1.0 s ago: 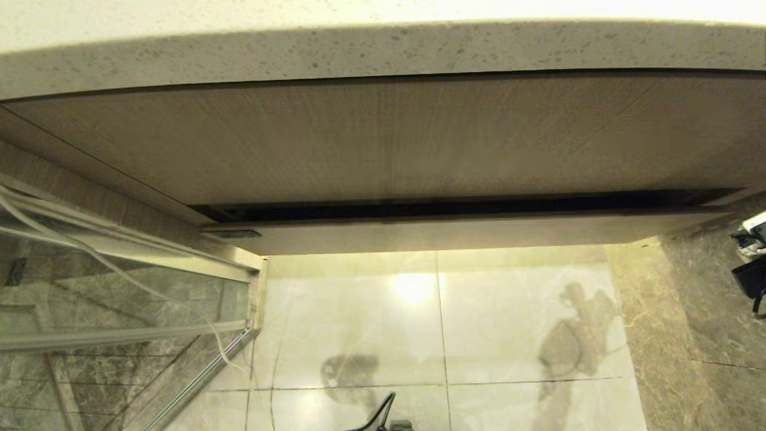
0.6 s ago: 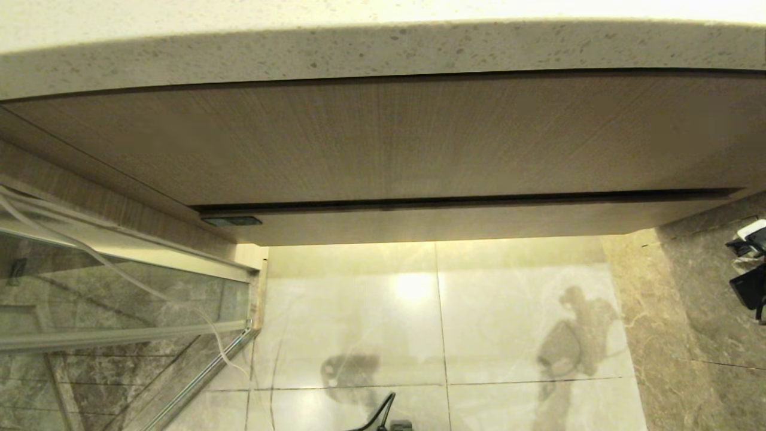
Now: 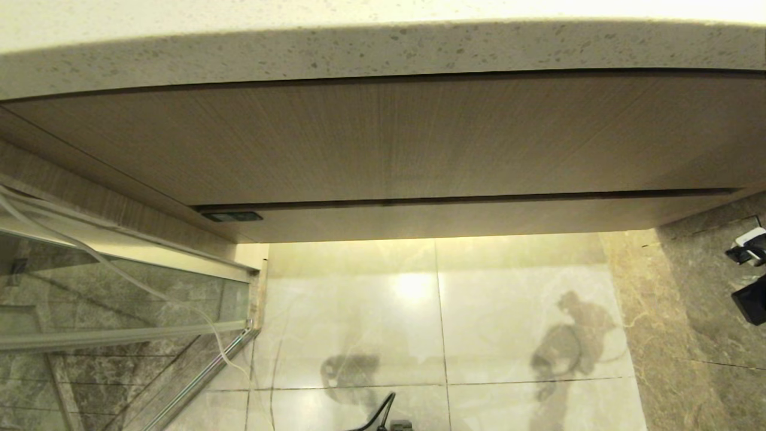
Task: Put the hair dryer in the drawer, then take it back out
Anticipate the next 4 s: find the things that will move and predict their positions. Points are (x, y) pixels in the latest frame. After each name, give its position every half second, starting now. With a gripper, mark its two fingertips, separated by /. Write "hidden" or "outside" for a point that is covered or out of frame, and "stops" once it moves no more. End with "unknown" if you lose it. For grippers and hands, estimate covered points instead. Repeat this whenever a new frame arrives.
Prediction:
robot's right gripper: (733, 282)/(735, 281) (759, 305)/(761, 304) outside outside outside stops

